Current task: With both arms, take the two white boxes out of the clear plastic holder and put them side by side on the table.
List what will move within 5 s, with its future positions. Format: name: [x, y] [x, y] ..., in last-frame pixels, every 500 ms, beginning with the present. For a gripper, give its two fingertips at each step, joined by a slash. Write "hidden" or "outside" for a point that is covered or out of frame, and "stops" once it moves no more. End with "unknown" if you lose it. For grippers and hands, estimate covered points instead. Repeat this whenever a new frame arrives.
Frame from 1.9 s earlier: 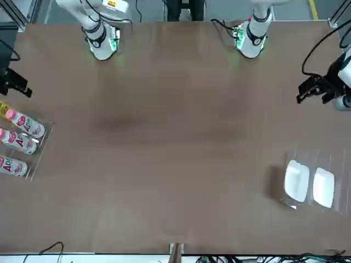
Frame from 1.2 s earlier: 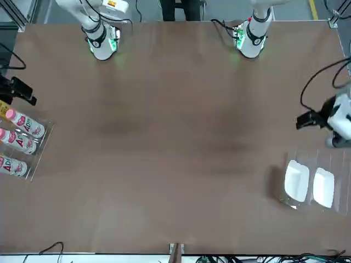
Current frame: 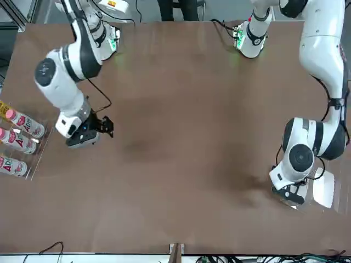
larger white box: [297, 181] [297, 181] [278, 176] [242, 159] [196, 133] [174, 124] [168, 124] stops
left gripper: [111, 137]/[113, 132] [105, 144]/[122, 137] [105, 144]/[123, 137] [113, 140]/[126, 135] [125, 132]/[132, 133] [133, 129]/[136, 131] [136, 128]/[139, 131] [149, 124]/[151, 126] [161, 120]/[164, 122] [163, 120]/[166, 122] [162, 122]/[165, 122]
right gripper: [286, 181]/[281, 180] [286, 182]/[284, 181] [269, 178]/[266, 177] [235, 161]/[232, 159] [189, 135]/[187, 134] [177, 130]/[174, 129] [187, 140]/[184, 137] [239, 153]/[236, 150] [291, 167]/[287, 164] [314, 181]/[309, 179] [315, 185]/[311, 184]

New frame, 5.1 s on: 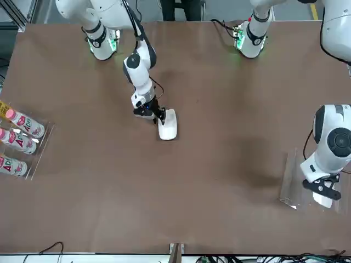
larger white box: [167, 124] [166, 126] [164, 131] [144, 144] [128, 153] [116, 166] [117, 173] [125, 173] [130, 175] [131, 177] [133, 178]
smaller white box: [324, 187] [312, 183] [281, 168] [235, 143] [192, 127] [176, 128] [171, 131] [169, 131] stops
left gripper: [162, 123]/[165, 122] [160, 125]/[162, 124] [156, 128]/[159, 127] [137, 136]/[139, 134] [121, 145]/[124, 142] [110, 157]/[115, 155] [112, 163]/[117, 162] [122, 164]/[127, 164] [127, 166]/[132, 166] [128, 168]/[133, 168] [128, 170]/[133, 170]
right gripper: [315, 186]/[312, 185] [304, 181]/[301, 180] [274, 167]/[271, 166] [229, 142]/[226, 141] [187, 126]/[184, 125] [171, 128]/[168, 127] [176, 135]/[173, 134] [190, 145]/[186, 142] [225, 147]/[222, 144] [253, 143]/[250, 138] [271, 134]/[268, 128]

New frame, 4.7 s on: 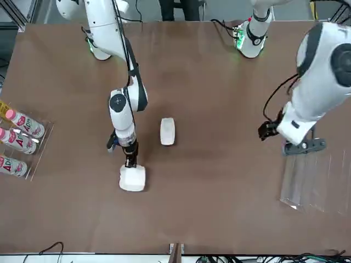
smaller white box: [168, 131] [168, 131] [168, 131] [168, 131] [168, 131] [168, 131] [168, 131] [168, 132] [167, 132] [165, 136] [150, 144]
left gripper: [128, 168]/[133, 168] [128, 171]/[134, 171] [131, 170]/[136, 170] [144, 158]/[148, 156] [157, 146]/[161, 143] [161, 140]/[165, 136] [165, 133]/[169, 130] [165, 133]/[168, 130] [163, 134]/[166, 131] [161, 135]/[164, 133] [145, 142]/[148, 139]
right gripper: [262, 141]/[259, 135] [277, 129]/[274, 123] [288, 119]/[286, 113] [285, 119]/[284, 113] [283, 118]/[281, 113] stops

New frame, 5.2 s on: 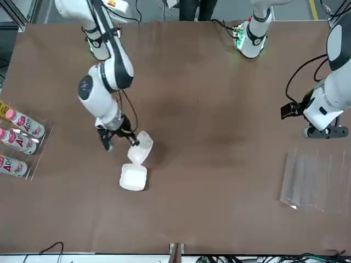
smaller white box: [140, 148] [120, 156] [100, 164] [99, 166] [103, 170] [104, 171] [106, 171] stops
left gripper: [135, 145]/[138, 143] [114, 153]/[118, 151] [93, 161]/[99, 159] [93, 162]/[99, 161] [97, 166]/[103, 164] [98, 167]/[104, 165] [100, 167]/[106, 165] [100, 167]/[107, 167] stops
right gripper: [282, 119]/[281, 113] [282, 119]/[281, 114] [282, 119]/[281, 114] [282, 121]/[280, 116] [282, 121]/[280, 116] [282, 121]/[280, 116] [282, 121]/[280, 116] [282, 121]/[281, 116] [283, 122]/[281, 116] [289, 118]/[287, 112] [296, 113]/[294, 108]

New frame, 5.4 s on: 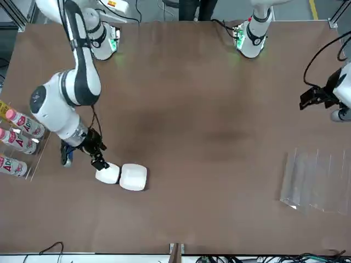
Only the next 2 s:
left gripper: [100, 170]/[108, 167] [93, 167]/[99, 164] [73, 160]/[76, 156] [49, 148]/[51, 143] [34, 133]/[36, 128]
right gripper: [301, 110]/[300, 104] [307, 99]/[305, 93] [310, 92]/[308, 86] stops

